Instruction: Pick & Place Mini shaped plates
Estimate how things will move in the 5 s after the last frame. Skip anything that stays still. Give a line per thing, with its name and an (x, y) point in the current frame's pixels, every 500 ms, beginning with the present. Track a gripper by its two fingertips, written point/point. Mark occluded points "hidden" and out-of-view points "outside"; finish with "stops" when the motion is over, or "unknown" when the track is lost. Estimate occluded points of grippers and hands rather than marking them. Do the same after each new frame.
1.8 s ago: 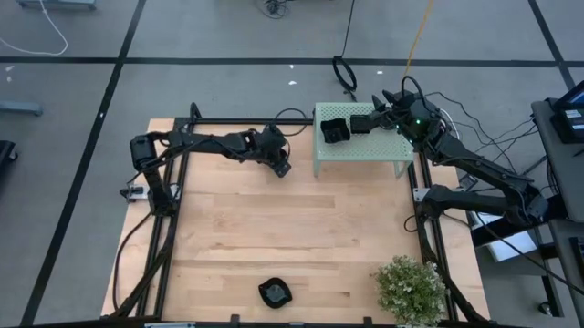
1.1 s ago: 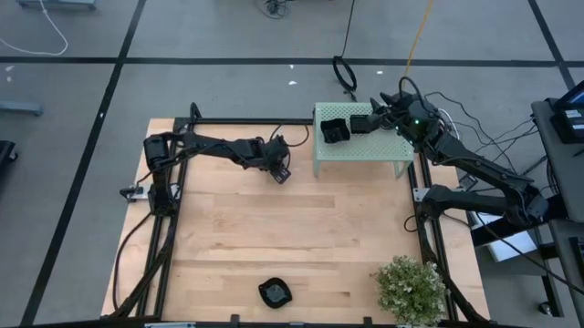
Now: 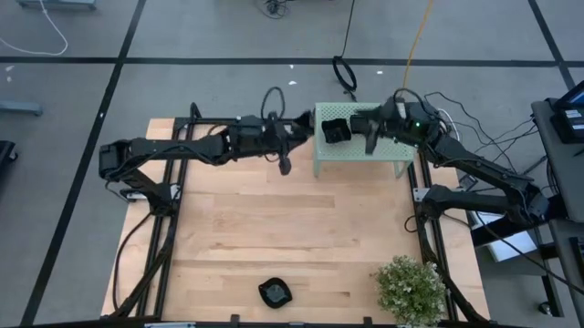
black square mini plate: (304, 125) (293, 184) (296, 191) (299, 198) (299, 198) (299, 198) (299, 198) (296, 203) (292, 210) (296, 199) (321, 152)
robot's left gripper: (307, 139)/(307, 139) (290, 195)/(290, 195) (297, 206)/(296, 207) (299, 206)/(299, 211) (285, 181)/(286, 194) (270, 164)/(274, 176) (265, 160)/(270, 173) stops
robot's right gripper: (352, 117)/(356, 110) (329, 159)/(329, 149) (319, 170)/(320, 162) (317, 174)/(320, 165) (319, 171)/(324, 165) (312, 191)/(318, 189) (310, 194)/(316, 194) (304, 200)/(311, 200) (298, 208)/(298, 208) (298, 192)/(298, 192) (338, 128)/(338, 128)

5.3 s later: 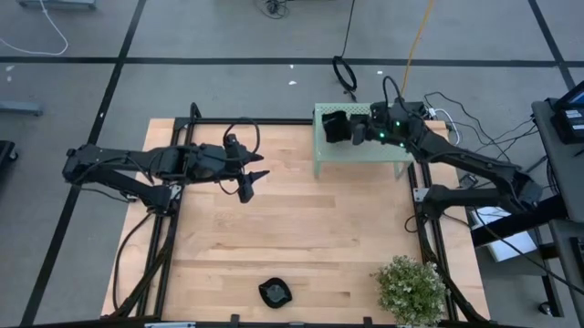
black leaf-shaped mini plate: (275, 292) (275, 292) (275, 292) (275, 292) (275, 292) (275, 292) (273, 290) (274, 295) (285, 294) (311, 250) (324, 223)
robot's left gripper: (265, 157)/(270, 171) (264, 146)/(269, 158) (263, 137)/(270, 148) (263, 136)/(270, 147) (271, 177)/(274, 188) (260, 246)/(260, 258) (269, 272)/(270, 285) (274, 280)/(275, 292) (276, 285)/(276, 286) (313, 245)/(313, 245) (323, 207)/(324, 207)
robot's right gripper: (344, 121)/(344, 121) (347, 125)/(347, 125) (348, 120)/(350, 119) (336, 123)/(338, 119) (320, 162)/(323, 157) (320, 185)/(322, 180) (323, 202)/(323, 196) (324, 205)/(324, 199) (327, 212)/(327, 207) (329, 224)/(328, 218) (331, 217)/(330, 210)

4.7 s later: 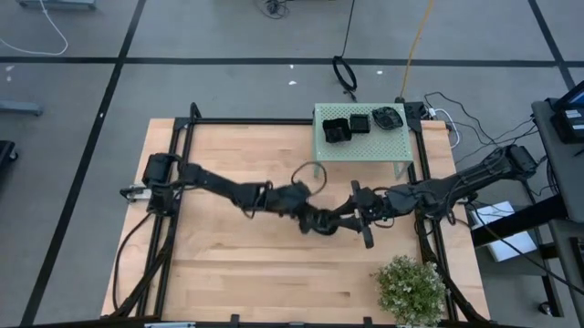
black leaf-shaped mini plate: (324, 222) (324, 223) (325, 224) (325, 224) (324, 224) (324, 224) (324, 223) (324, 221) (340, 195) (366, 152) (387, 118)
robot's left gripper: (319, 214)/(319, 215) (326, 211)/(326, 211) (320, 213)/(320, 213) (319, 208)/(322, 213) (316, 193)/(320, 201) (310, 188)/(313, 196) (308, 200)/(310, 209) (308, 200)/(310, 209) (308, 200)/(310, 209) (309, 191)/(311, 200) (300, 142)/(303, 150)
robot's right gripper: (331, 222)/(330, 215) (331, 214)/(330, 207) (331, 214)/(330, 206) (331, 215)/(330, 207) (337, 216)/(336, 209) (340, 231)/(337, 225) (335, 234)/(331, 229) (329, 230)/(327, 227) (328, 219)/(328, 219) (367, 146)/(367, 146) (382, 132)/(382, 132)

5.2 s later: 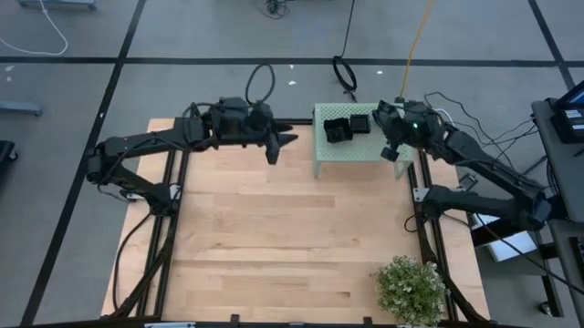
robot's left gripper: (294, 128)/(298, 137) (290, 114)/(294, 122) (286, 107)/(292, 114) (286, 106)/(292, 114) (286, 106)/(292, 114) (286, 106)/(292, 114) (262, 87)/(267, 96) (217, 91)/(222, 101) (202, 108)/(207, 118) (217, 127)/(219, 135) (218, 135)/(219, 142)
robot's right gripper: (383, 125)/(383, 125) (386, 120)/(386, 120) (387, 121)/(387, 121) (386, 122)/(386, 122) (385, 125)/(387, 120) (389, 126)/(392, 120) (391, 113)/(397, 108) (395, 104)/(400, 99) (416, 111)/(421, 108) (405, 124)/(409, 120) (394, 135)/(397, 131)

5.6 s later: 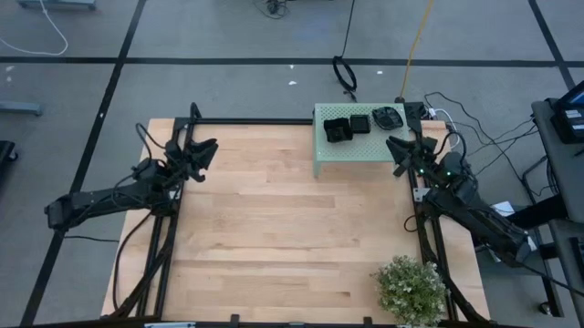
robot's left gripper: (218, 140)/(219, 145) (218, 140)/(219, 145) (222, 143)/(225, 150) (226, 147)/(229, 154) stops
robot's right gripper: (387, 140)/(390, 137) (386, 140)/(387, 138) (375, 155)/(376, 153) stops

